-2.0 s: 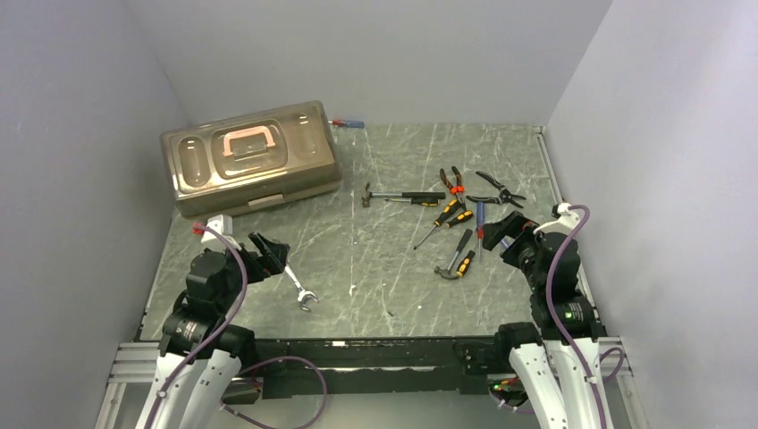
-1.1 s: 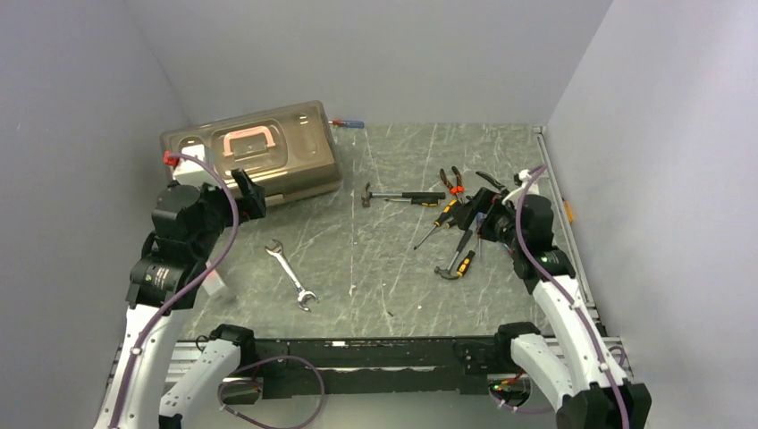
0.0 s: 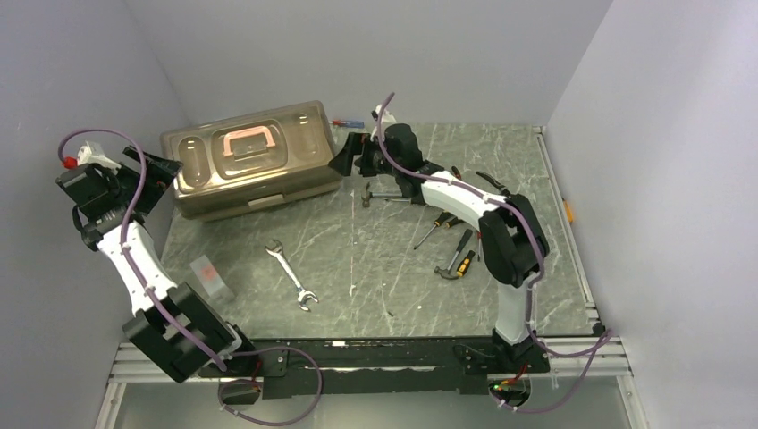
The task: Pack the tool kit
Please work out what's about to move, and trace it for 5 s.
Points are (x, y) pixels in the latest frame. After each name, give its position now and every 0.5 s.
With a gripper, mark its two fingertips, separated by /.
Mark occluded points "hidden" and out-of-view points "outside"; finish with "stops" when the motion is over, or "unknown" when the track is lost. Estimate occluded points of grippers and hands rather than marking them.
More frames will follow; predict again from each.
translucent brown toolbox with pink handle: (251, 160) (251, 160) (274, 157) (296, 153) (305, 150) stops
robot's left gripper: (160, 188)/(179, 163) (173, 192)/(192, 168) (201, 192)/(224, 173) (252, 215)/(275, 199) (309, 230)/(332, 220) (249, 188)/(283, 179) (206, 133)/(238, 121) (246, 137)/(266, 124) (267, 159)/(285, 149) (274, 164)/(297, 159) (251, 159)/(275, 147)
robot's right gripper: (330, 164)/(354, 163) (316, 157)/(339, 155) (329, 141)/(353, 142) (358, 128)/(381, 133) (376, 140)/(400, 146) (369, 175)/(398, 173) (364, 173)/(389, 180) (339, 144)/(359, 159) (341, 151)/(362, 166) (341, 160)/(363, 172) (322, 167)/(345, 178)

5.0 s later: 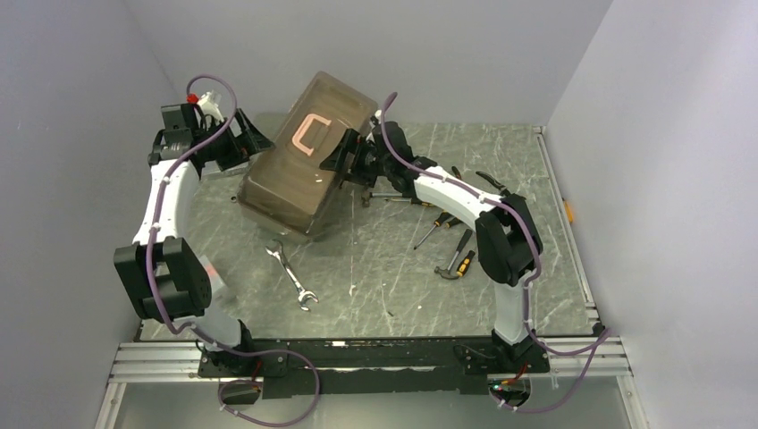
translucent brown toolbox with pink handle: (308, 155) (309, 156) (309, 156) (314, 161) (336, 181) (332, 187) (329, 193) (337, 196) (352, 197) stops
long hammer with black handle: (403, 196) (403, 196) (403, 196) (406, 196) (419, 199) hidden hidden hidden (435, 201) stops
robot's left gripper: (248, 159)/(272, 146) (239, 152)/(258, 136) (264, 129)/(264, 129) (287, 148)/(287, 148) (307, 198)/(307, 198) (306, 201)/(306, 201) (293, 204)/(293, 204) (305, 198)/(305, 198) (286, 187)/(298, 178) (285, 164)/(308, 155) (309, 173)/(337, 167)
robot's right gripper: (322, 167)/(345, 178) (322, 167)/(346, 178) (325, 164)/(349, 175) (327, 166)/(351, 177) (354, 170)/(380, 181) (351, 181)/(379, 190) (336, 192)/(366, 200) (351, 196)/(381, 204) (394, 176)/(414, 187) (408, 189)/(416, 201) (406, 192)/(410, 204)

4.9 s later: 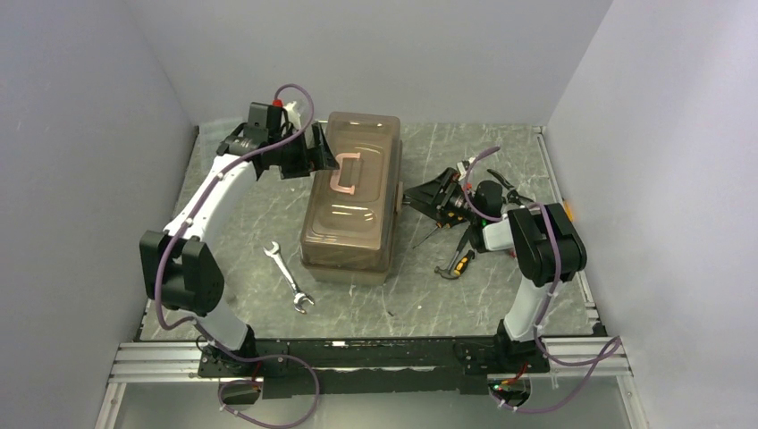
translucent brown toolbox with pink handle: (352, 197) (352, 197) (345, 195) (335, 192) (331, 191) (327, 190) (325, 190) (323, 190) (323, 193) (321, 196) (327, 198)
robot's left gripper: (309, 173)/(336, 165) (313, 170)/(342, 165) (310, 172)/(330, 165) (301, 174)/(317, 164) (297, 174)/(312, 164) (291, 171)/(306, 160) (288, 169)/(304, 159) (287, 167)/(306, 158) (291, 169)/(310, 160) stops
robot's right gripper: (406, 191)/(411, 202) (402, 193)/(406, 204) (395, 191)/(398, 202) (386, 180)/(386, 189) (384, 173)/(381, 185) (377, 172)/(375, 181) (373, 180)/(373, 183) (375, 173)/(372, 186) (368, 183)/(373, 195) stops

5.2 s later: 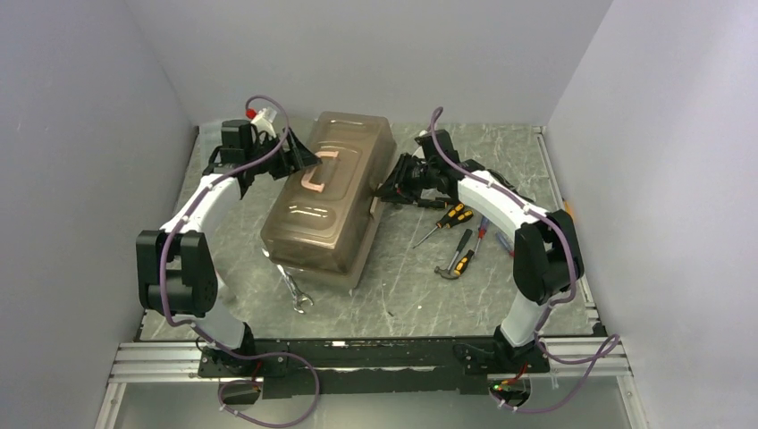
translucent brown toolbox with pink handle: (329, 199) (328, 200) (320, 198) (315, 194) (312, 189) (308, 187) (309, 188) (310, 188) (310, 188) (317, 190) (323, 193)
robot's left gripper: (303, 169)/(321, 163) (308, 169)/(326, 165) (300, 167)/(315, 161) (293, 166)/(306, 158) (289, 163)/(300, 153) (283, 162)/(293, 152) (286, 165)/(293, 154) (283, 164)/(290, 153) (279, 164)/(287, 153) (291, 164)/(299, 155) (297, 171)/(309, 160)
robot's right gripper: (376, 195)/(381, 199) (373, 207)/(392, 223) (365, 191)/(376, 206) (360, 173)/(369, 190) (360, 147)/(371, 164) (356, 155)/(369, 172) (352, 175)/(363, 191) (353, 178)/(360, 190) (350, 176)/(361, 188) (362, 174)/(366, 176) (373, 192)/(389, 206)

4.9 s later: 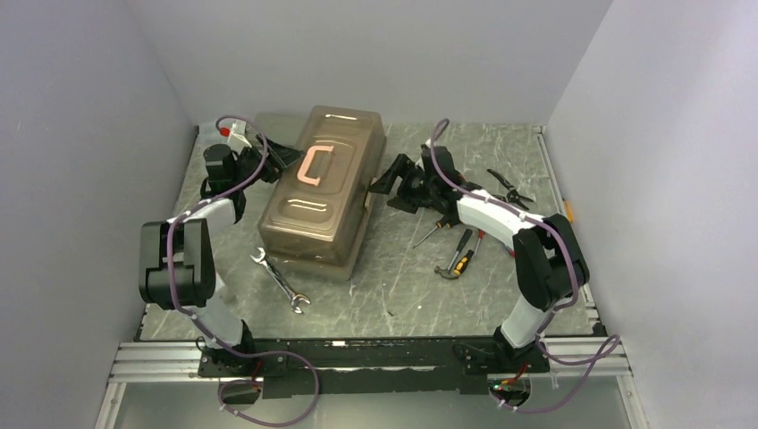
translucent brown toolbox with pink handle: (322, 192) (327, 194) (332, 196) stops
robot's left gripper: (294, 168)/(304, 157) (288, 181)/(306, 167) (287, 176)/(316, 170) (280, 177)/(312, 175) (281, 176)/(310, 177) (286, 175)/(308, 176) (301, 176)/(310, 176) (302, 179)/(313, 176) (302, 181)/(316, 176) (302, 174)/(323, 172) (308, 176)/(336, 179)
robot's right gripper: (371, 188)/(388, 202) (380, 187)/(393, 200) (384, 185)/(397, 194) (389, 195)/(402, 205) (390, 186)/(405, 196) (397, 176)/(415, 186) (397, 185)/(415, 196) (379, 204)/(394, 216) (376, 199)/(389, 212) (381, 173)/(400, 183) (388, 171)/(408, 181)

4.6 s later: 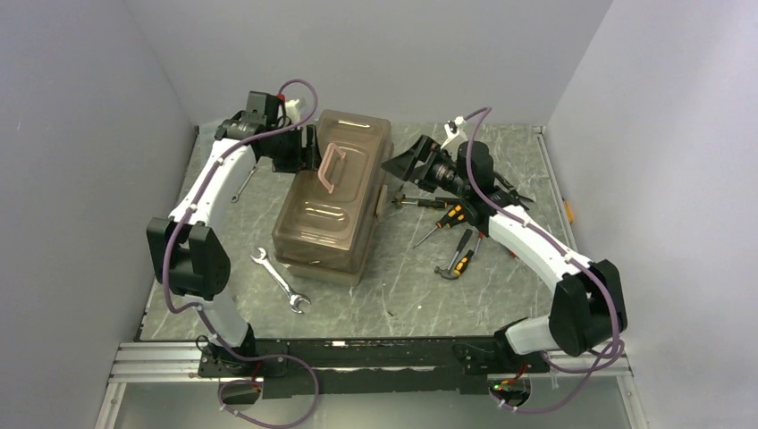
translucent brown toolbox with pink handle: (333, 197) (338, 198) (342, 199) (342, 199) (342, 199) (345, 199) (348, 199) (349, 199) (349, 199) (346, 199) (340, 197)
robot's left gripper: (302, 174)/(325, 172) (308, 176)/(337, 180) (311, 175)/(342, 183) (316, 176)/(348, 187) (277, 177)/(313, 178) (296, 179)/(318, 175) (301, 184)/(320, 175) (300, 181)/(324, 174) (308, 184)/(337, 180) (311, 182)/(318, 179) (310, 184)/(321, 179)
robot's right gripper: (384, 165)/(403, 173) (388, 172)/(408, 182) (393, 170)/(414, 181) (398, 173)/(417, 185) (398, 176)/(417, 187) (399, 177)/(418, 189) (398, 196)/(415, 208) (398, 193)/(415, 205) (398, 193)/(415, 204) (399, 201)/(415, 213) (392, 194)/(401, 208)

